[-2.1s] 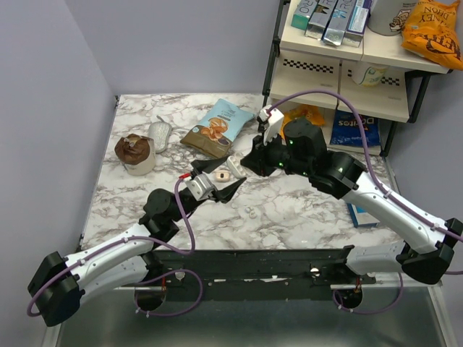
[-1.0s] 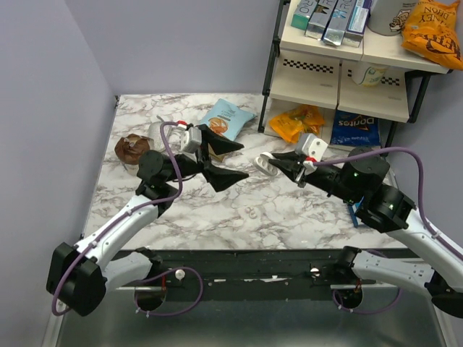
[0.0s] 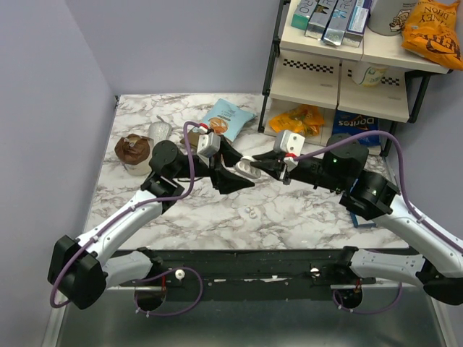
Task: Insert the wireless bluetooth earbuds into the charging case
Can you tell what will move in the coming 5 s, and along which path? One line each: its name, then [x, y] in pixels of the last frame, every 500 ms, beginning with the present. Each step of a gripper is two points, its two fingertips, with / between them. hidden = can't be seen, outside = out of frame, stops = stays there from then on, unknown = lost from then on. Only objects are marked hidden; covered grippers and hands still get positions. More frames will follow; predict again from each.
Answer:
white charging case: [247, 168] [246, 169] [244, 169] [243, 169] [215, 169] [207, 166] stops
robot's left gripper: [255, 165]/[255, 183] [253, 164]/[253, 184] [254, 171]/[254, 178] [251, 172]/[252, 179] [223, 168]/[227, 175] [215, 164]/[219, 170] stops
robot's right gripper: [251, 161]/[252, 158] [248, 162]/[249, 160] [248, 162]/[249, 160] [249, 159]/[260, 138] [259, 173]/[272, 165] [252, 202]/[263, 197] [244, 218]/[253, 211] [244, 220]/[253, 213] [246, 217]/[255, 210] [250, 214]/[255, 211] [248, 214]/[259, 207]

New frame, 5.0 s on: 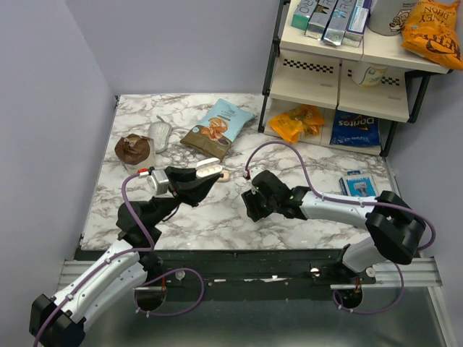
white charging case: [208, 168] [209, 168] [209, 168] [209, 168] [209, 168] [210, 168] [212, 167] [225, 155] [242, 135] [242, 146] [236, 162]
white earbud: hidden hidden hidden hidden hidden hidden hidden [272, 166] [272, 160] [253, 157] [246, 163]
robot's left gripper: [216, 167]/[220, 173] [217, 167]/[221, 173] [217, 167]/[221, 173] [217, 167]/[221, 173] [217, 167]/[221, 173] [217, 167]/[221, 173] [217, 167]/[221, 173] [233, 159]/[236, 166] [252, 134]/[250, 140] [249, 154]/[246, 160] [245, 168]/[242, 175]
robot's right gripper: [248, 214]/[259, 206] [246, 211]/[255, 205] [245, 216]/[253, 210] [246, 217]/[255, 212] [252, 215]/[258, 212] [258, 213]/[259, 212] [265, 209]/[265, 209] [281, 167]/[281, 167] [276, 157]/[276, 157] [256, 157]/[256, 157] [248, 162]/[248, 162]

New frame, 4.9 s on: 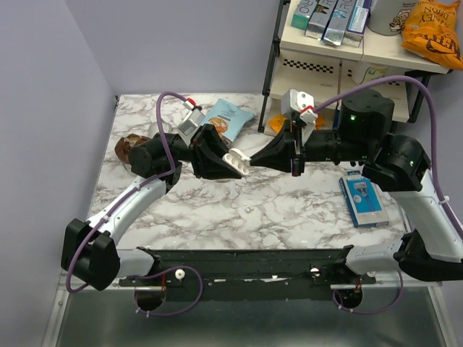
white charging case: [237, 162] [236, 165] [236, 171] [238, 175] [240, 175] [240, 175] [238, 175] [220, 185] [213, 184] stops
white earbud: [247, 162] [241, 167] [237, 170] [237, 172] [238, 173] [236, 174] [233, 175] [214, 187] [208, 187] stops
robot's left gripper: [245, 167]/[242, 174] [246, 170]/[243, 177] [246, 176]/[243, 184] [249, 178]/[247, 186] [250, 178]/[248, 186] [251, 178]/[248, 185] [249, 177]/[247, 184] [227, 186]/[228, 194] [221, 183]/[223, 190] stops
robot's right gripper: [250, 160]/[250, 160] [243, 167]/[243, 167] [239, 168]/[239, 168] [238, 170]/[238, 170] [240, 173]/[240, 173] [242, 177]/[243, 167] [270, 163]/[279, 150] [256, 202]/[263, 198] [242, 202]/[250, 197] [241, 203]/[248, 198] [247, 200]/[255, 196]

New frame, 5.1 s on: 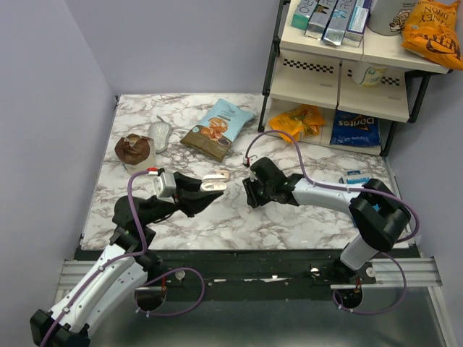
white charging case: [213, 184] [214, 184] [214, 184] [213, 181] [218, 149] [235, 127] [252, 109] [254, 111] [256, 114] [258, 117] [261, 125]
white earbud: [208, 187] [208, 187] [208, 187] [208, 184] [213, 153] [230, 132] [247, 114] [249, 117] [251, 119] [253, 121] [255, 129]
white earbud: [248, 210] [248, 210] [248, 210] hidden [273, 155] [276, 131] [276, 109] [265, 112] [263, 113] [264, 117] [267, 127]
robot's left gripper: [221, 183]/[223, 190] [221, 183]/[224, 190] [221, 183]/[224, 190] [220, 182]/[223, 188] [224, 148]/[228, 153] [247, 119]/[251, 125] [259, 107]/[263, 114] [263, 110]/[267, 117] stops
robot's right gripper: [249, 202]/[256, 198] [249, 208]/[255, 204] [250, 210]/[251, 209] [257, 199]/[257, 199] [279, 153]/[279, 153] [284, 125]/[284, 125] [282, 105]/[282, 105] [269, 108]/[269, 108] [266, 108]/[266, 108] [268, 112]/[270, 111] [271, 115]/[283, 107]

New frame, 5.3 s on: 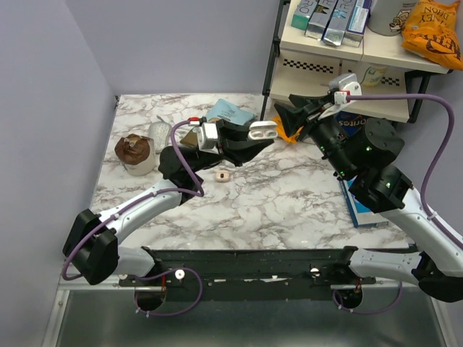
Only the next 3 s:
white charging case: [263, 131] [261, 144] [260, 144] [258, 140] hidden hidden [252, 172]
white earbud: [257, 134] [255, 146] hidden hidden hidden hidden hidden
white earbud: [268, 133] [267, 147] hidden hidden hidden hidden hidden
robot's left gripper: [271, 130]/[273, 138] [270, 144]/[272, 152] [270, 142]/[271, 150] [265, 147]/[268, 151] [268, 165]/[272, 166] [259, 174]/[263, 174] [249, 172]/[258, 172]
robot's right gripper: [276, 102]/[289, 95] [261, 116]/[273, 108] [260, 126]/[271, 117] [292, 142]/[305, 138] [288, 169]/[299, 166] stops

